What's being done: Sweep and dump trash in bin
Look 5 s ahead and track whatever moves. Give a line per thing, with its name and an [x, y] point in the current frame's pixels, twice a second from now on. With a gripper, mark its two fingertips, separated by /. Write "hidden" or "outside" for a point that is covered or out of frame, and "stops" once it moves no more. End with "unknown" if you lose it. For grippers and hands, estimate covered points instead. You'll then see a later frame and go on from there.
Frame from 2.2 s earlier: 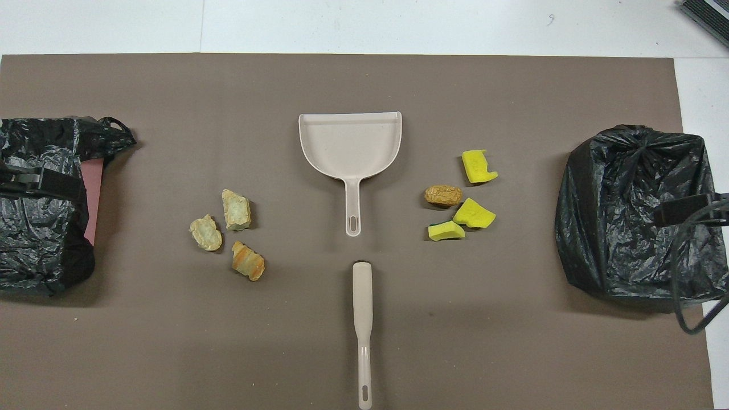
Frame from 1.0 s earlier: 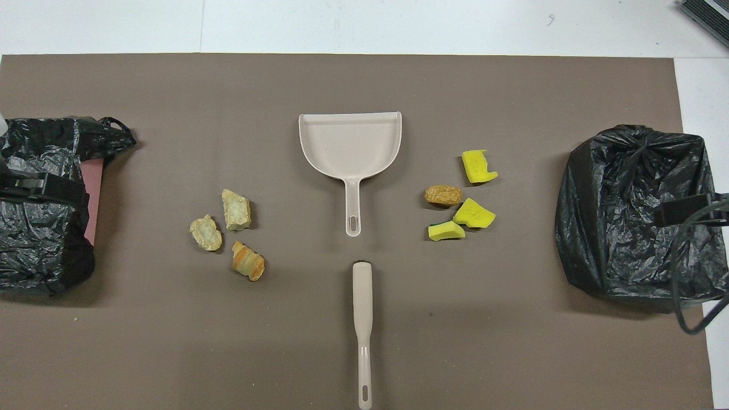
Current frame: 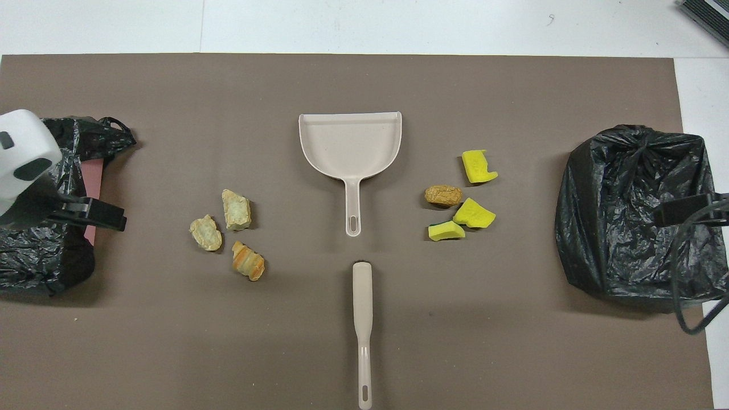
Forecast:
beige hand brush: [363, 329] [363, 329] [363, 329] [363, 329] [363, 329] [363, 329] [361, 329] [345, 327] [296, 301] [231, 251] [172, 232]
robot's left gripper: [119, 223]/[62, 218] [205, 246]/[156, 233] [296, 284]/[250, 272] [353, 329]/[307, 321] [379, 355]/[334, 349] [382, 360]/[339, 354] [370, 359]/[352, 356] [352, 359]/[340, 358] [309, 331]/[296, 332] [243, 275]/[230, 279] [182, 254]/[169, 258]
robot's right gripper: [726, 218]/[660, 219] [726, 218]/[660, 219] [726, 218]/[660, 219] [726, 218]/[660, 219] [726, 218]/[660, 219] [726, 218]/[660, 219] [726, 218]/[660, 219] [723, 217]/[657, 219] [637, 200]/[575, 208] [486, 196]/[435, 202] [410, 203]/[364, 205]

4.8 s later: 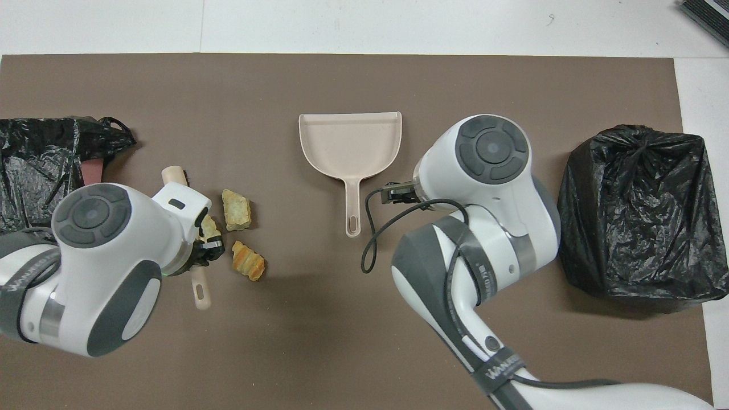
beige dustpan: [351, 154] [351, 154] [351, 154] [351, 154] [354, 174] [340, 232] [320, 255] [320, 255] [323, 254] [333, 249] [401, 210]
beige hand brush: [188, 232] [148, 231] [165, 237] [191, 242] [195, 244] [197, 246] [217, 259] [272, 281] [285, 282] [250, 271] [245, 275]
pale angular pastry piece: [236, 210] [236, 210] [236, 210] [236, 210] [237, 210] [238, 210] [250, 211] [298, 216] [314, 218] [322, 214] [393, 171]
small pale pastry piece: [206, 232] [206, 232] [206, 232] [219, 236] [222, 237] [225, 238] [246, 242] [303, 251] [317, 255] [324, 251] [389, 212]
orange-striped pastry piece: [247, 261] [247, 261] [247, 261] [247, 261] [247, 261] [249, 261] [263, 266] [301, 280] [319, 284] [326, 282] [389, 246]
robot's left gripper: [204, 260]/[190, 264] [155, 261]/[142, 262] [170, 266]/[158, 266] [197, 273]/[184, 272] [197, 273]/[185, 272] [197, 274]/[185, 273] [220, 286]/[208, 285] [280, 311]/[268, 310] [294, 311]/[282, 311] [254, 299]/[241, 299] [250, 302]/[237, 302]
robot's right gripper: [442, 194]/[395, 198] [373, 216]/[330, 219] [370, 216]/[336, 218] [367, 212]/[353, 215] [428, 216]/[419, 229] [414, 242]/[412, 257] [396, 258]/[394, 273] [396, 258]/[394, 273] [397, 259]/[395, 274] [404, 258]/[402, 273] [482, 232]/[477, 248]

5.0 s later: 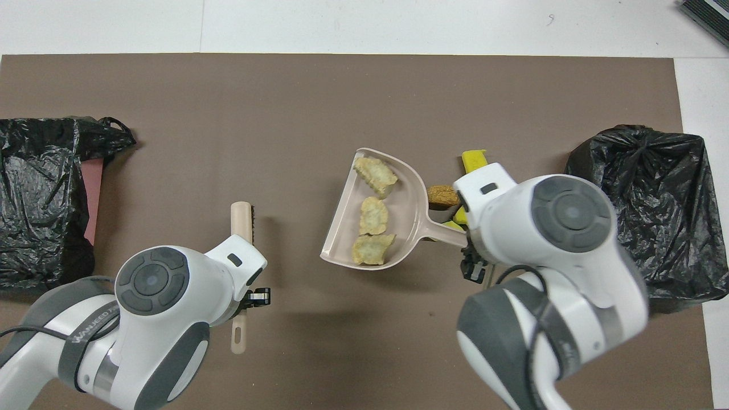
beige dustpan: [383, 213] [563, 184] [675, 211] [700, 221] [713, 219] [702, 193] [565, 145] [425, 132] [354, 137] [329, 138] [328, 143]
beige hand brush: [240, 272] [291, 304] [309, 322] [315, 326] [320, 330] stops
pale angular pastry piece: [376, 174] [548, 144] [659, 172] [646, 194] [622, 200] [613, 203] stops
small pale pastry piece: [372, 215] [539, 186] [652, 213] [645, 238] [629, 259] [623, 266] stops
orange-striped pastry piece: [372, 248] [535, 221] [651, 248] [657, 261] [655, 265] [654, 266] [654, 266] [654, 265] [650, 262] [667, 255] [665, 256]
robot's left gripper: [249, 300]/[236, 301] [295, 330]/[282, 330] [318, 347]/[306, 349] [324, 355]/[312, 357] [335, 340]/[292, 346] [310, 282]/[266, 294] [246, 229]/[197, 238] [171, 200]/[119, 204] [91, 191]/[37, 194] [65, 193]/outside [81, 203]/[15, 200]
robot's right gripper: [469, 235]/[464, 251] [654, 217]/[647, 234] outside outside outside outside [658, 203]/[642, 219] [455, 211]/[438, 215] [360, 208]/[345, 208] [330, 207]/[316, 206] [345, 228]/[299, 228]

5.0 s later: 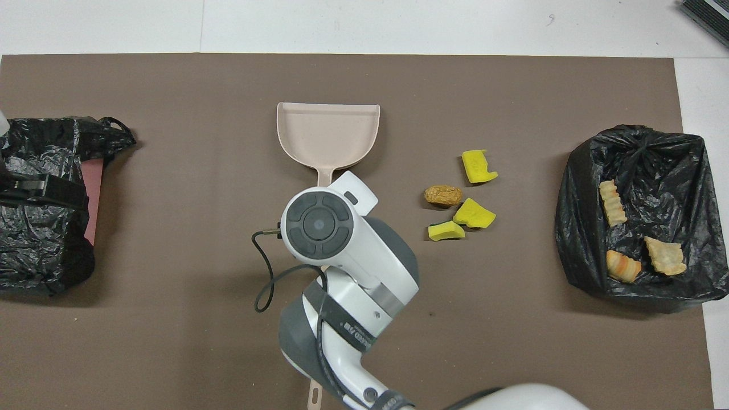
beige dustpan: [328, 143] [328, 143] [328, 143] [328, 143] [328, 143] [328, 143] [329, 143] [329, 142] [321, 149] [301, 189] [292, 225]
beige hand brush: [322, 331] [322, 331] [322, 331] [322, 331] [324, 329] [373, 307] [452, 264] [510, 240] [502, 246] [487, 253] [505, 243]
yellow wedge sponge piece: [474, 214] [474, 214] [474, 214] [474, 214] [474, 214] [474, 214] [474, 214] [474, 214] [460, 213] [442, 214] [436, 214]
small yellow sponge piece: [445, 231] [445, 231] [445, 231] [445, 231] [445, 231] [445, 231] [445, 231] [445, 231] [435, 232] [421, 235] [416, 237]
robot's left gripper: [81, 203]/[15, 200] [102, 208]/[40, 204] [168, 199]/[112, 190] [237, 193]/[186, 186] [301, 194]/[256, 188] [332, 191]/[288, 188] [338, 193]/[308, 192] [331, 193]/[318, 192] [305, 198]/[291, 194] [257, 239]/[246, 229] [234, 272]/[226, 260]
robot's right gripper: [345, 231]/[299, 231] [348, 329]/[301, 334] [343, 371]/[298, 372] [338, 375]/[305, 376] [328, 370]/[316, 370] [378, 347]/[365, 347] [464, 306]/[451, 306] [531, 273]/[518, 275] [525, 280]/[513, 283] [479, 296]/[467, 298] [531, 290]/[517, 292]

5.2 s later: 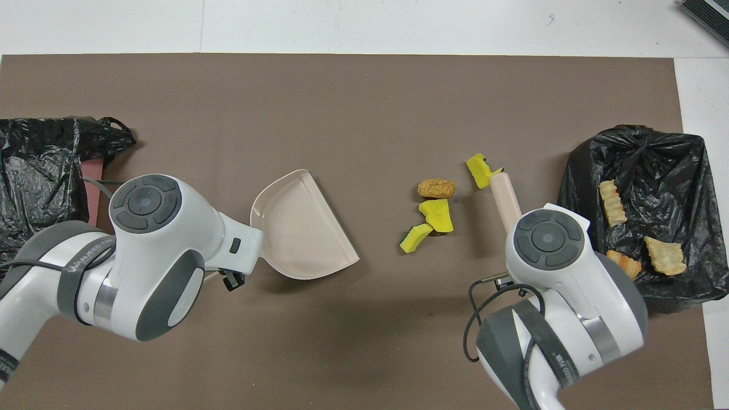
beige dustpan: [294, 231] [324, 247] [336, 250] [340, 251] [341, 252] [344, 251] [347, 251] [346, 251] [346, 251] [336, 245] [315, 232]
beige hand brush: [518, 235] [550, 180] [539, 177] [506, 203] [479, 225] [433, 252] [427, 249] [446, 229] [425, 258] [423, 257] [435, 256]
brown nugget: [436, 189] [436, 189] [436, 189] [433, 190] [418, 193] [396, 197] [384, 199] [382, 201] [360, 226] [337, 227] [314, 213]
yellow L-shaped sponge piece: [482, 171] [497, 163] [499, 162] [476, 183] [446, 206] [398, 231] [375, 242] [385, 236] [373, 245] [357, 243] [335, 230]
yellow wedge sponge piece: [436, 214] [436, 214] [436, 214] [436, 216] [432, 227] [395, 255] [370, 275] [375, 276] [375, 278] [364, 272] [342, 260]
small yellow sponge piece: [416, 237] [416, 237] [416, 237] [416, 237] [411, 244] [373, 267] [343, 282] [344, 279] [344, 280] [333, 274] [311, 262]
robot's left gripper: [236, 267]/[229, 254] [263, 271]/[260, 257] [279, 275]/[275, 262] [284, 278]/[279, 264] [284, 279]/[280, 265] [290, 279]/[286, 265] [290, 279]/[286, 265] [290, 279]/[285, 266] [289, 280]/[285, 266] [286, 279]/[282, 265] [250, 260]/[246, 246]
robot's right gripper: [539, 276]/[525, 280] [585, 208]/[573, 215] [567, 201]/[555, 208] [531, 232]/[520, 236] [473, 277]/[462, 282] [421, 306]/[410, 311] [471, 285]/[459, 290] [474, 249]/[463, 256] [452, 295]/[442, 302] [438, 310]/[427, 316] [464, 295]/[450, 299]

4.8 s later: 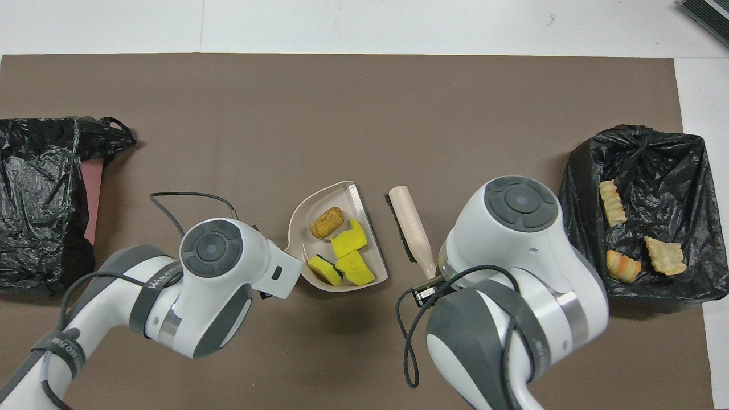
beige dustpan: [328, 240] [294, 218] [292, 215] [178, 177] [92, 175] [52, 176] [3, 193] [1, 175] hidden hidden hidden
beige hand brush: [424, 251] [452, 264] [449, 269] [377, 324] [375, 333] stops
brown nugget: [327, 222] [293, 199] [291, 197] [179, 155] [98, 152] [59, 153] [0, 167] [0, 147] [41, 158] [57, 161] [57, 161]
yellow L-shaped sponge piece: [349, 239] [315, 217] [312, 215] [198, 178] [114, 176] [73, 177] [1, 191] [5, 174] [16, 182] stops
yellow wedge sponge piece: [355, 268] [322, 248] [319, 246] [203, 211] [117, 213] [74, 215] [0, 236] hidden [0, 211] [0, 226] [0, 228]
small yellow sponge piece: [325, 270] [290, 250] [287, 248] [171, 213] [84, 210] [46, 211] hidden hidden hidden hidden hidden
robot's left gripper: [268, 269]/[264, 256] [227, 245]/[223, 231] [173, 216]/[170, 201] [93, 197]/[92, 181] [9, 190]/[10, 174] outside outside outside outside outside outside
robot's right gripper: [448, 296]/[436, 301] [462, 321]/[447, 321] [396, 358]/[382, 358] [383, 378]/[370, 379] [382, 379]/[369, 380] [389, 363]/[350, 365] [442, 276]/[397, 273] [543, 199]/[493, 198] [664, 179]/[601, 178] [723, 205]/[656, 199] [728, 217]/[660, 216]

